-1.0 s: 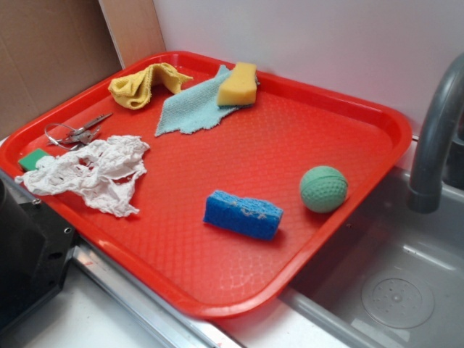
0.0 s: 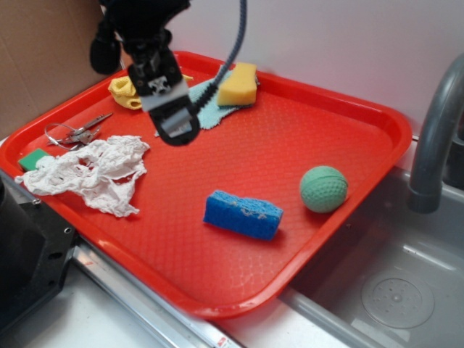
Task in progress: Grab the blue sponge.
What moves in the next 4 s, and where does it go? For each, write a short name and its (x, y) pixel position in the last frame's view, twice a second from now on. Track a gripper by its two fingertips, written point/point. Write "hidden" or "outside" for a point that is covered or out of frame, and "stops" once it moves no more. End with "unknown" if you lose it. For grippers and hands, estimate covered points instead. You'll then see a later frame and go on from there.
blue sponge: (243, 215) (243, 215) (243, 215) (242, 215) (240, 212) (241, 213) (213, 179) (149, 92) (86, 5)
robot's right gripper: (171, 82)/(188, 126) (211, 132)/(212, 179) (249, 200)/(236, 249) (258, 208)/(249, 237) (253, 205)/(246, 231) (260, 212)/(248, 259) (237, 197)/(235, 224) (126, 82)/(140, 98) (100, 0)/(125, 11)

